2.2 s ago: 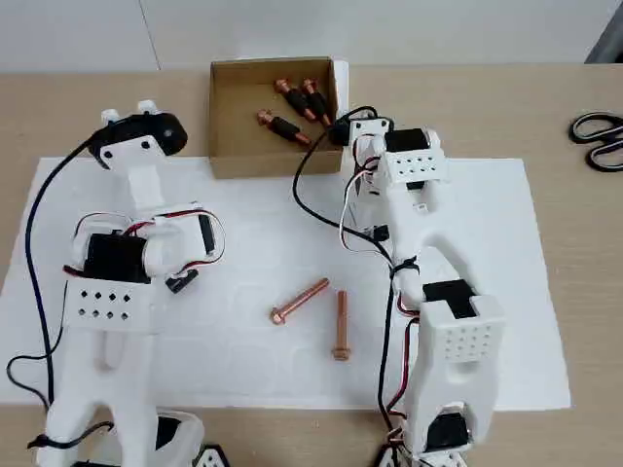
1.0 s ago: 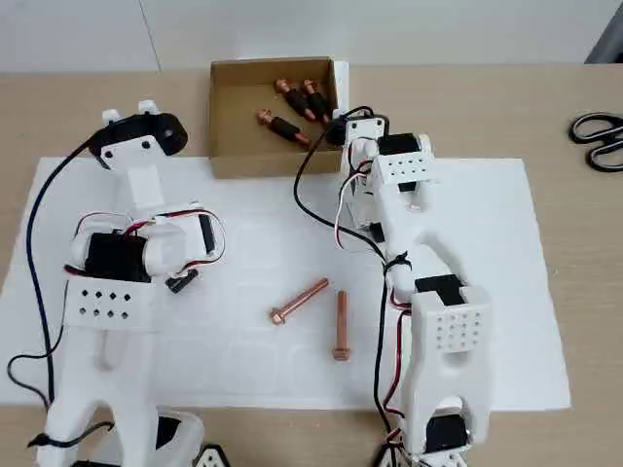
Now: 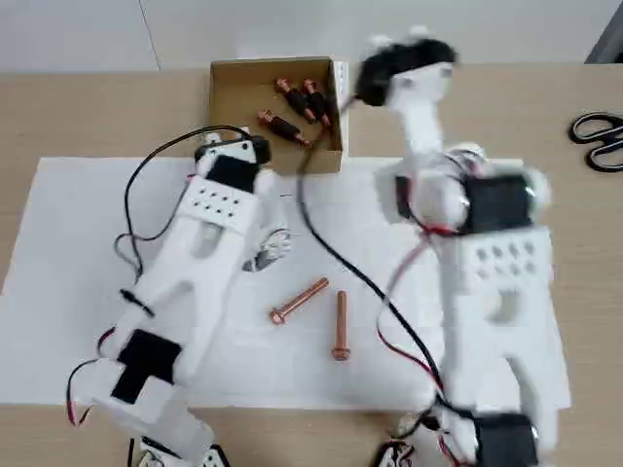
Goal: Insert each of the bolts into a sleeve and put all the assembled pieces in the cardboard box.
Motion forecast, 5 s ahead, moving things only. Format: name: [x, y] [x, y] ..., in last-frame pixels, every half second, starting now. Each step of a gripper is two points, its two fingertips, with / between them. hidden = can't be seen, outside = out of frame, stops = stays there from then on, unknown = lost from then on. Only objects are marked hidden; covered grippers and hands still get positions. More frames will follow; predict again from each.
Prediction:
copper bolt: [299, 302] hidden hidden hidden hidden hidden hidden [283, 264] stops
left gripper: [234, 259]/[249, 267] [252, 274]/[268, 288] [271, 289]/[287, 310] [287, 300]/[304, 328] [291, 297]/[313, 326] [289, 301]/[306, 333] [284, 290]/[301, 320] [266, 263]/[282, 290] [261, 248]/[279, 271] [264, 243]/[287, 259] [271, 241]/[302, 238]
right gripper: [419, 173]/[436, 169] [444, 208]/[461, 206] [469, 243]/[487, 243] [490, 270]/[507, 272] stops

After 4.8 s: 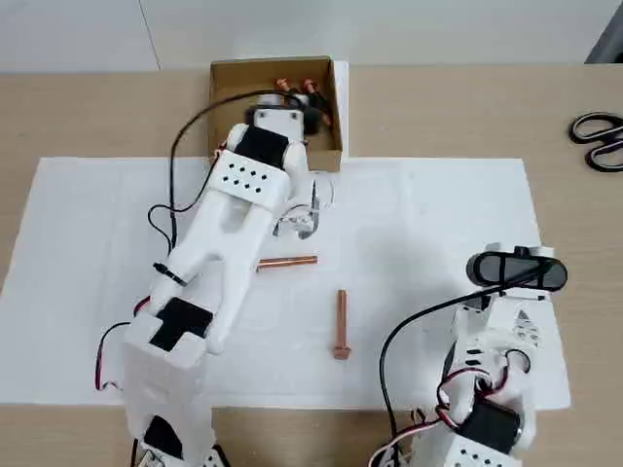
copper bolt: [283, 263] [283, 263] [283, 263] [283, 263] [286, 243] [289, 211] [293, 179] [298, 151] [303, 125] [308, 126] [349, 157]
left gripper: [270, 234]/[301, 237] [273, 250]/[303, 239] [269, 263]/[291, 244] [265, 269]/[276, 253] [269, 248]/[277, 237] [275, 213]/[284, 203] [282, 178]/[292, 170] [287, 153]/[302, 148] [292, 129]/[313, 129] [301, 124]/[325, 118] [339, 152]/[371, 152]
right gripper: [491, 270]/[508, 272] [490, 271]/[507, 273] [490, 271]/[507, 273] [490, 271]/[507, 273] [482, 269]/[500, 270] [470, 265]/[488, 264] [458, 261]/[476, 259] [416, 237]/[438, 232] [367, 209]/[392, 199] [365, 210]/[390, 200] [361, 203]/[386, 194]

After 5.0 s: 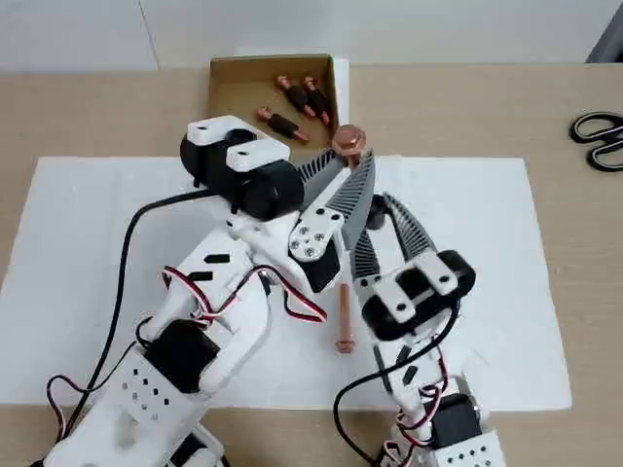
copper bolt: [349, 157] [349, 168] [356, 193] [365, 216] [368, 215] hidden hidden hidden hidden hidden hidden
left gripper: [339, 152]/[371, 152] [338, 163]/[368, 165] [345, 193]/[377, 198] [352, 218]/[392, 229] [339, 207]/[391, 225] [272, 202]/[309, 214] [205, 198]/[226, 203] [149, 195]/[156, 195] [133, 202]/[141, 202] [127, 204]/[135, 204] [128, 204]/[135, 204]
right gripper: [361, 203]/[386, 194] [351, 209]/[374, 198] [350, 209]/[374, 198] [351, 207]/[378, 196] [359, 208]/[385, 197] [381, 215]/[404, 206] [403, 222]/[424, 216] [406, 211]/[425, 206] [332, 129]/[350, 124] [298, 108]/[316, 102] [290, 126]/[308, 121]

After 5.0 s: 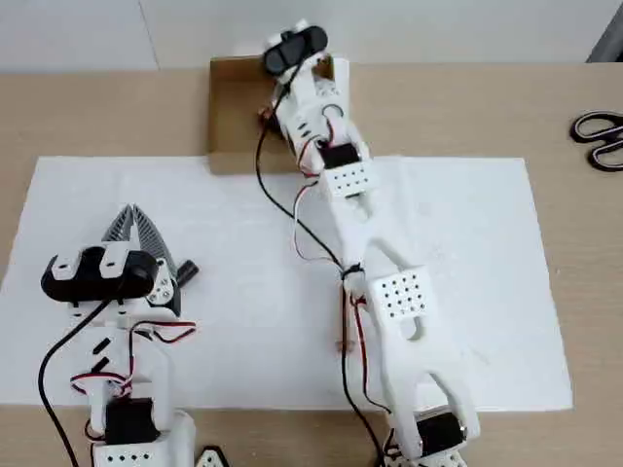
copper bolt with black sleeve: [282, 125] [278, 123] [274, 120] [270, 118] stops
left gripper: [128, 204]/[135, 204] [131, 207]/[138, 207] [134, 210]/[141, 210] [135, 211]/[142, 211] [135, 211]/[142, 211] [135, 211]/[142, 211] [104, 232]/[112, 231] [86, 245]/[94, 243] outside outside outside
right gripper: [290, 126]/[308, 121] [291, 126]/[311, 120] [292, 126]/[315, 118] [295, 139]/[319, 131] [317, 205]/[340, 199] [335, 249]/[356, 243] [332, 258]/[353, 250] [304, 263]/[326, 257] [240, 265]/[262, 264] [175, 267]/[199, 270] [179, 267]/[200, 274]

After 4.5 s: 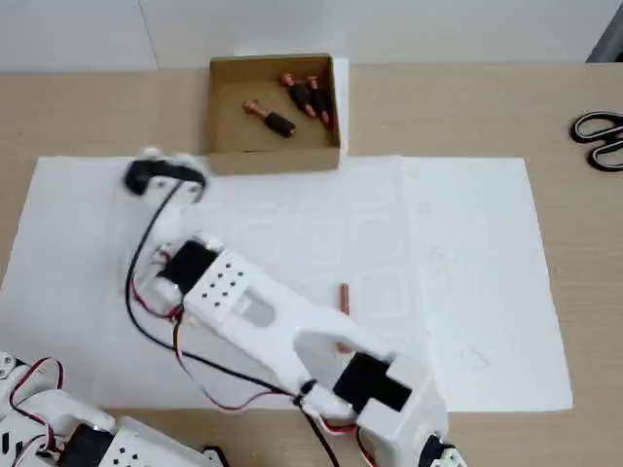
black sleeve: hidden hidden hidden hidden [287, 255] [328, 242] [329, 244] [332, 246] [338, 245] [342, 244] hidden
left gripper: outside outside outside outside outside [81, 255]/[91, 253] [109, 247]/[119, 245] [131, 240]/[142, 239] [131, 240]/[142, 239] [133, 245]/[144, 244] [159, 245]/[169, 245]
right gripper: [175, 267]/[199, 270] [179, 267]/[200, 274] [182, 267]/[201, 278] [209, 264]/[225, 270] [278, 252]/[296, 251] [319, 240]/[337, 237] [319, 242]/[338, 239] [318, 244]/[343, 241] [324, 243]/[350, 240] [332, 243]/[351, 239] [370, 236]/[387, 232]

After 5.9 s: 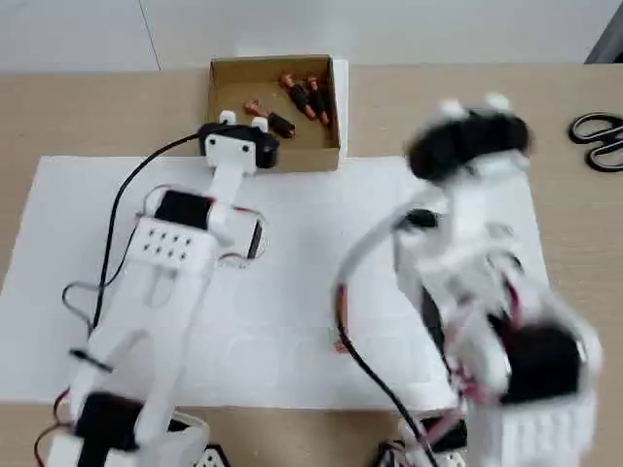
copper bolt: [344, 319] [344, 319] [344, 319] [344, 319] [344, 319] [344, 319] [345, 319] [359, 310] [359, 286] [315, 262] [271, 238]
left gripper: [216, 243]/[226, 245] [267, 251]/[267, 263] [304, 280]/[297, 290] [331, 298]/[312, 304] [346, 306]/[325, 311] [350, 313]/[329, 318] [354, 316]/[337, 320] [361, 304]/[351, 311] [355, 280]/[350, 288] [311, 261]/[312, 267] [266, 241]/[274, 245]
right gripper: [450, 220]/[468, 216] [492, 260]/[510, 261] [544, 280]/[562, 286] [594, 313]/[608, 324] [604, 322]/[617, 335] [603, 323]/[617, 335] [603, 324]/[616, 337] [603, 324]/[616, 337] [577, 315]/[591, 325] [513, 291]/[529, 295] [448, 268]/[466, 266]

